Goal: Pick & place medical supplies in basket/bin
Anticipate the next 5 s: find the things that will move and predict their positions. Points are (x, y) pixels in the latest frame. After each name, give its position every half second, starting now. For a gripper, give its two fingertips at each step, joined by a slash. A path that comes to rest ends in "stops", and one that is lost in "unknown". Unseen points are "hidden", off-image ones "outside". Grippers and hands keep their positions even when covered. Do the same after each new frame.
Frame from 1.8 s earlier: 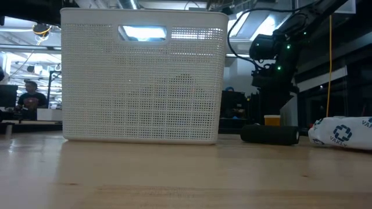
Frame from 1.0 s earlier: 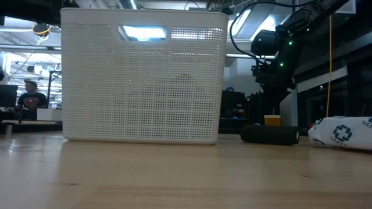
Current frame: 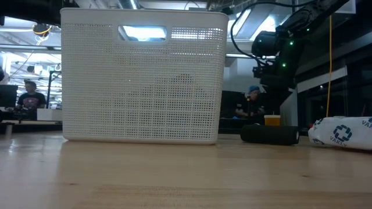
orange pill bottle with white cap: (272, 127) (272, 129) (272, 130) (271, 131) (271, 131) (271, 131) (271, 131) (272, 131) (274, 130) (275, 130) (272, 120)
right gripper: (268, 117)/(273, 115) (266, 120)/(272, 118) (265, 123)/(271, 121) (265, 123)/(274, 120) (266, 121)/(279, 118) (265, 122)/(280, 119) (265, 123)/(280, 121) (265, 126)/(281, 124) (267, 130)/(281, 128) (269, 134)/(281, 133) (266, 125)/(276, 123)

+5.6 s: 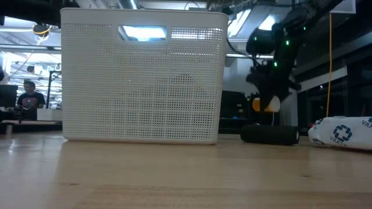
orange pill bottle with white cap: (266, 104) (251, 67) (239, 37) hidden (187, 35) hidden hidden hidden hidden hidden hidden
right gripper: (262, 111)/(269, 108) (246, 72)/(254, 69) (228, 40)/(236, 38) (201, 37)/(210, 36) (181, 44)/(188, 42) (174, 61)/(181, 59) (171, 82)/(179, 81) (170, 95)/(177, 93) (168, 96)/(179, 94) (166, 96)/(182, 94) (166, 89)/(182, 87)

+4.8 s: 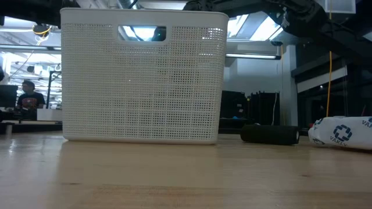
right gripper: (166, 95)/(182, 93) (166, 80)/(182, 78) (177, 66)/(192, 65) (189, 52)/(202, 51) (201, 38)/(212, 38) (224, 54)/(232, 53) (243, 70)/(246, 66) (253, 67)/(253, 62) (263, 60)/(261, 57) (275, 77)/(272, 74) (280, 106)/(275, 104)

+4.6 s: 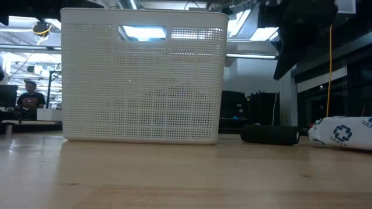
black bandage roll: (270, 135) (270, 135) (270, 135) (268, 128) (266, 120) (262, 85) (249, 35) (231, 1) hidden hidden hidden
right gripper: (277, 80)/(274, 77) (280, 113)/(275, 111) (272, 133)/(267, 129) (269, 130)/(265, 126) (265, 127)/(263, 123) (262, 92)/(260, 88) (251, 42)/(250, 38) (231, 6)/(230, 3) outside outside outside

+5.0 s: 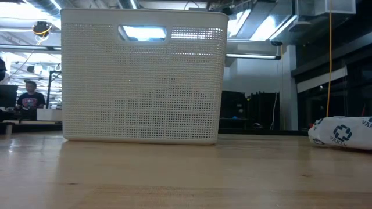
black bandage roll: hidden hidden hidden hidden (162, 3) (148, 22) hidden hidden hidden hidden hidden
right gripper: outside outside outside outside (221, 5)/(226, 4) (226, 24)/(228, 21) (231, 43)/(231, 39) (231, 47)/(231, 44) stops
left gripper: outside outside outside outside (163, 1)/(160, 3) (150, 22)/(147, 24) (141, 60)/(137, 60) (139, 82)/(136, 81) (137, 91)/(134, 89) (135, 100)/(132, 98) (136, 103)/(131, 101)

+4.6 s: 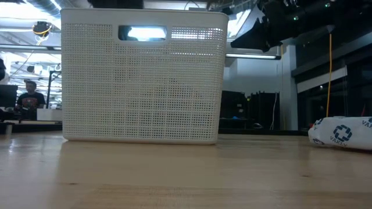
right gripper: (231, 46)/(231, 44) (231, 46)/(231, 44) (231, 46)/(231, 44) (231, 47)/(231, 44) (232, 47)/(231, 44) (239, 41)/(238, 38) (259, 48)/(257, 44) (295, 59)/(289, 56) (336, 58)/(326, 56) (361, 71)/(347, 69) (363, 99)/(348, 96)
left gripper: (135, 102)/(131, 100) (136, 104)/(131, 101) (138, 105)/(131, 102) (136, 98)/(129, 95) (129, 78)/(123, 76) (108, 36)/(104, 36) outside outside outside outside outside

